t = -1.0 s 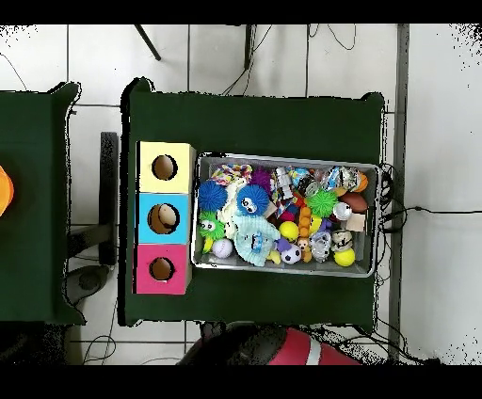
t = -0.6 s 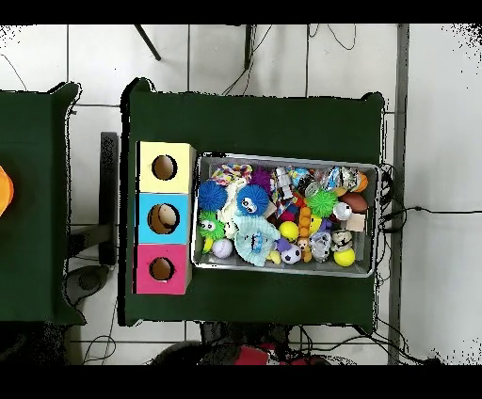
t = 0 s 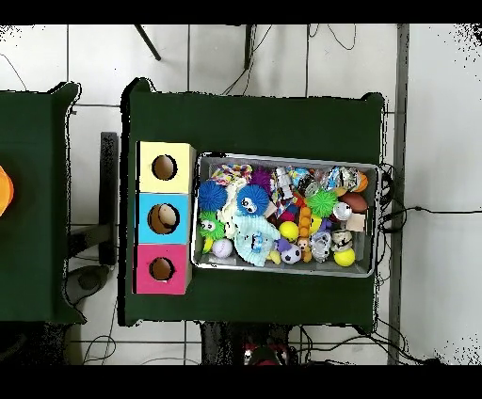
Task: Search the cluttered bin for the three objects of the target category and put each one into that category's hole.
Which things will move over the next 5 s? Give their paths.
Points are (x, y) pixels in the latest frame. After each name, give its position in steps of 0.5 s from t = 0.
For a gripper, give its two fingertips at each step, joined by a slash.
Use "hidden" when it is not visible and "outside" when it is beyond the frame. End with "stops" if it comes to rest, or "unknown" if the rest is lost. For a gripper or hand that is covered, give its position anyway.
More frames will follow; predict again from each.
gripper: (255, 337)/(270, 337) (247, 331)/(262, 330) (240, 325)/(253, 323) (238, 317)/(251, 315) (242, 307)/(256, 305) (258, 294)/(271, 293) (271, 285)/(286, 287) (263, 276)/(277, 277) (253, 269)/(267, 269) stops

